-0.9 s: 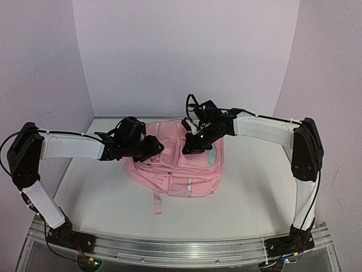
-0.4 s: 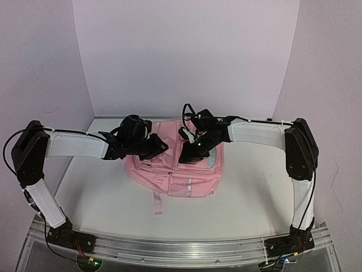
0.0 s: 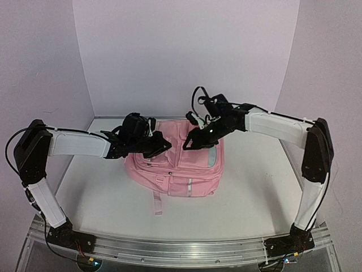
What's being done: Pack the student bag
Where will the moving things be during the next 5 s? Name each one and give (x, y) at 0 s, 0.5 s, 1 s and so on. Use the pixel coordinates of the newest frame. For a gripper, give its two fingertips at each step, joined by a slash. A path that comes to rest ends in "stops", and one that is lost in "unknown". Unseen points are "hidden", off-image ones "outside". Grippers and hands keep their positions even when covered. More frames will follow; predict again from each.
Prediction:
pink backpack: (176, 159) (176, 159) (176, 159) (176, 159) (177, 157) (177, 157) (176, 157) (176, 157) (180, 152) (183, 155) (183, 157)
left gripper: (171, 145)/(170, 147) (176, 146)/(175, 148) (181, 147)/(180, 149) (187, 148)/(186, 150) (196, 147)/(195, 150) (203, 147)/(201, 150) (164, 124)/(162, 127) (140, 133)/(136, 135) (142, 149)/(139, 154) (156, 153)/(149, 158) (161, 146)/(150, 152)
right gripper: (183, 148)/(186, 150) (198, 153)/(202, 155) (212, 157)/(219, 160) (216, 159)/(224, 162) (215, 159)/(223, 162) (213, 158)/(223, 163) (213, 164)/(224, 171) (207, 171)/(220, 177) (210, 150)/(224, 158) (215, 130)/(227, 139) (219, 139)/(230, 148)

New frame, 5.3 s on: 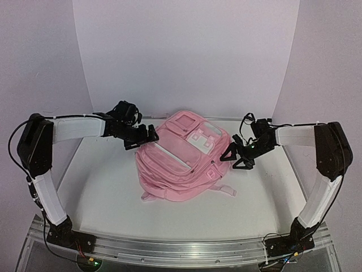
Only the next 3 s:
pink backpack: (182, 157) (185, 158) (189, 159) (197, 158) (205, 157) stops
left gripper: (158, 138)/(145, 144) (163, 152)/(150, 158) (167, 162)/(154, 169) (178, 159)/(164, 168) (190, 157)/(174, 167) (174, 152)/(158, 162) (144, 147)/(131, 155)
right gripper: (220, 159)/(232, 167) (213, 155)/(227, 162) (210, 147)/(225, 154) (217, 144)/(232, 150) (224, 142)/(240, 147) (235, 139)/(250, 145) (248, 138)/(262, 143)

